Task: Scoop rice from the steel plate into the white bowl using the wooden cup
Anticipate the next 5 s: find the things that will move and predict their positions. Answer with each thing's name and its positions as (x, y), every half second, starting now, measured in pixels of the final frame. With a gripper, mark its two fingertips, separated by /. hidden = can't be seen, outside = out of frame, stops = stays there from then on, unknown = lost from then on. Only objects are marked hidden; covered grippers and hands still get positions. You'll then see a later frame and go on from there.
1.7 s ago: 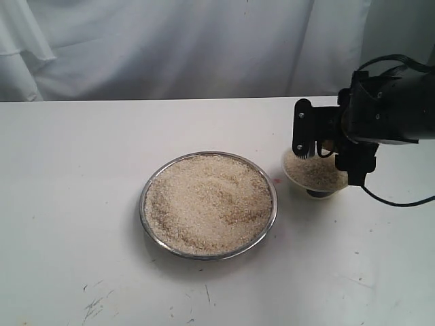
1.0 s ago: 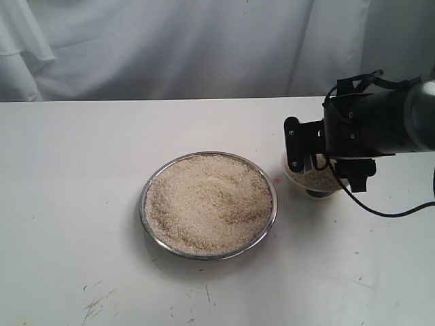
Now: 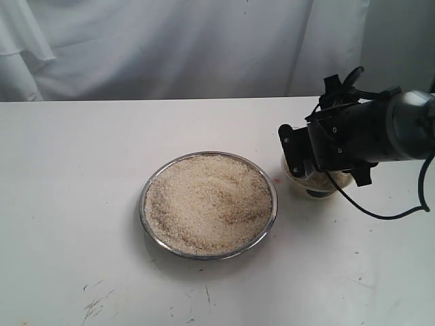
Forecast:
wooden cup: hidden hidden (353, 114) hidden hidden hidden hidden hidden (348, 154) (343, 179) (338, 205)
robot's right gripper: (359, 148)/(345, 106) (368, 139)/(351, 98) (369, 135)/(345, 97) (372, 120)/(344, 84) (374, 117)/(346, 81) (366, 117)/(355, 72) (315, 132)/(350, 95) (310, 132)/(355, 110) (314, 181)/(358, 153) (322, 200)/(366, 170) (307, 219)/(345, 188)

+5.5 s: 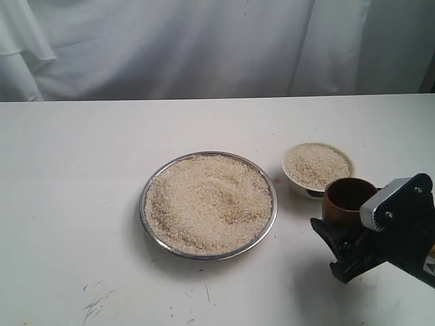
wooden cup: (349, 209) (328, 226) (317, 227) (317, 229) (316, 232) stops
robot's right gripper: (317, 221)/(353, 192) (299, 242)/(327, 209) (289, 243)/(315, 210) (286, 241)/(316, 212) (284, 227)/(316, 198) (318, 146)/(354, 126) (414, 85)/(414, 85) outside outside outside outside

